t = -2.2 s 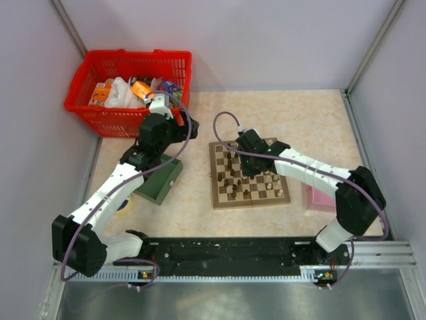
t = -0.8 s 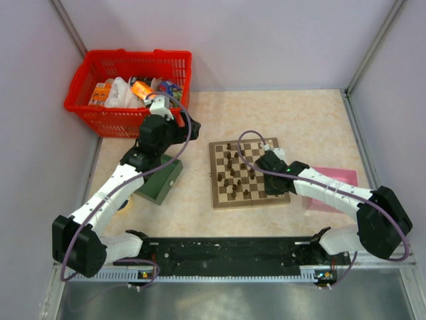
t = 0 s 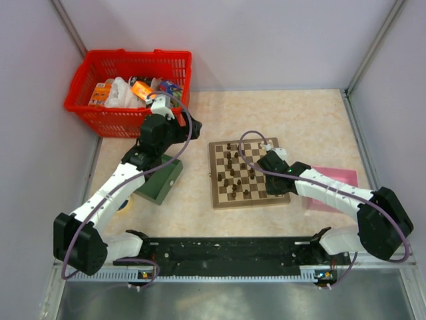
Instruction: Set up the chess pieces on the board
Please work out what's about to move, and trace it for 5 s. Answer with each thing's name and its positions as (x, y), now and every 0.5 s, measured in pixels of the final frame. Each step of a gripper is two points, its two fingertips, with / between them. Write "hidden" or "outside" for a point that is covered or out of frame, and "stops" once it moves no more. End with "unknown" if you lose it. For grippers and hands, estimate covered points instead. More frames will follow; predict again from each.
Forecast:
robot's left gripper: (179, 127)/(200, 123) (179, 127)/(200, 123) (179, 127)/(200, 123) (178, 125)/(199, 122) (176, 115)/(199, 111) (180, 125)/(202, 122) (203, 142)/(224, 142) (216, 136)/(234, 136) (221, 142)/(234, 142) (223, 145)/(232, 145) (226, 145)/(230, 145)
robot's right gripper: (272, 190)/(275, 190) (268, 190)/(273, 189) (267, 189)/(275, 188) (265, 175)/(270, 175) (259, 154)/(272, 155) (251, 141)/(276, 141) (267, 137)/(290, 142) (264, 138)/(286, 143) stops

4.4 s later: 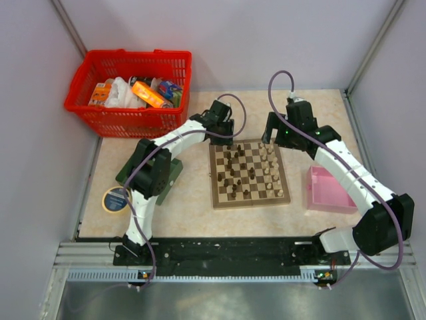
dark chess piece: (229, 147) (228, 146) (226, 146) (223, 146) (221, 147) (219, 147) (219, 147) (219, 147) hidden hidden hidden
robot's left gripper: (223, 145)/(232, 145) (225, 145)/(231, 145) (225, 145)/(228, 145) (216, 146)/(219, 146) (217, 146)/(221, 146) (212, 145)/(224, 145) (223, 137)/(233, 137) (225, 147)/(234, 148) (225, 152)/(233, 153) (227, 154)/(230, 155) (222, 154)/(225, 154)

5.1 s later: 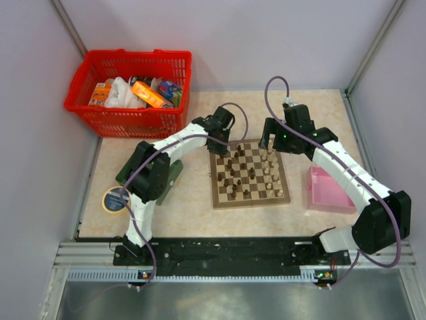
robot's left gripper: (219, 154)/(223, 154) (216, 152)/(220, 152) (217, 152)/(221, 153) (216, 152)/(223, 153) (213, 148)/(225, 149) (217, 149)/(230, 151) (223, 151)/(237, 153) (222, 152)/(236, 155) (221, 166)/(234, 170) (221, 168)/(233, 172) (210, 165)/(220, 168)
robot's right gripper: (261, 145)/(282, 148) (261, 145)/(282, 148) (261, 145)/(282, 148) (261, 145)/(282, 148) (260, 145)/(282, 148) (262, 144)/(284, 147) (267, 143)/(290, 147) (271, 141)/(293, 146) (270, 142)/(292, 147) stops

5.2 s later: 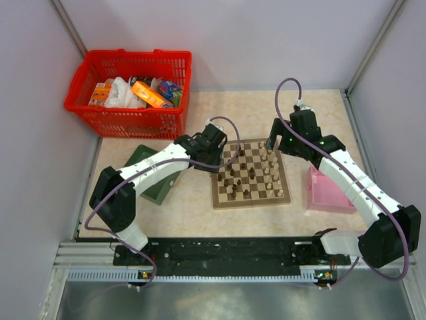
dark chess piece: (220, 177) (220, 177) (220, 177) (220, 177) (219, 172) (219, 163) (220, 160) stops
robot's left gripper: (206, 169)/(216, 171) (213, 172)/(220, 173) (216, 173)/(222, 174) (217, 175)/(223, 176) (219, 174)/(221, 174) (217, 155)/(219, 156) (219, 158)/(221, 159) (219, 157)/(222, 158) (216, 157)/(224, 158) (215, 148)/(225, 150) (225, 155)/(235, 157)

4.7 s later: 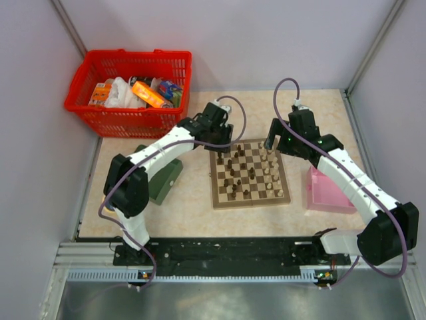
tall dark chess piece: (230, 163) (230, 163) (230, 163) (230, 163) (227, 164) (224, 164) stops
robot's left gripper: (219, 150)/(230, 152) (226, 157)/(235, 159) (226, 158)/(235, 160) (228, 160)/(232, 161) (227, 161)/(231, 162) (222, 159)/(226, 160) (220, 162)/(223, 162) (220, 162)/(224, 163) (220, 162)/(224, 163) (218, 161)/(226, 163) (214, 153)/(227, 155)

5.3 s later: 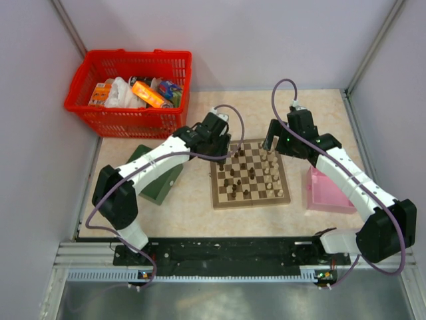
tall dark chess piece: (226, 183) (226, 183) (226, 183) (226, 182) (223, 176) stops
robot's left gripper: (212, 158)/(225, 161) (217, 178)/(229, 182) (220, 181)/(230, 184) (223, 181)/(227, 182) (221, 176)/(224, 177) (219, 174)/(223, 174) (217, 173)/(226, 175) (207, 160)/(225, 162) (172, 166)/(192, 163) (164, 171)/(185, 166) (164, 171)/(184, 166)
robot's right gripper: (264, 145)/(286, 150) (264, 145)/(286, 150) (264, 145)/(286, 150) (264, 145)/(286, 150) (264, 147)/(286, 152) (264, 147)/(286, 152) (263, 148)/(285, 153) (261, 150)/(280, 154) (235, 164)/(251, 162) (229, 172)/(238, 169) (230, 172)/(236, 170)

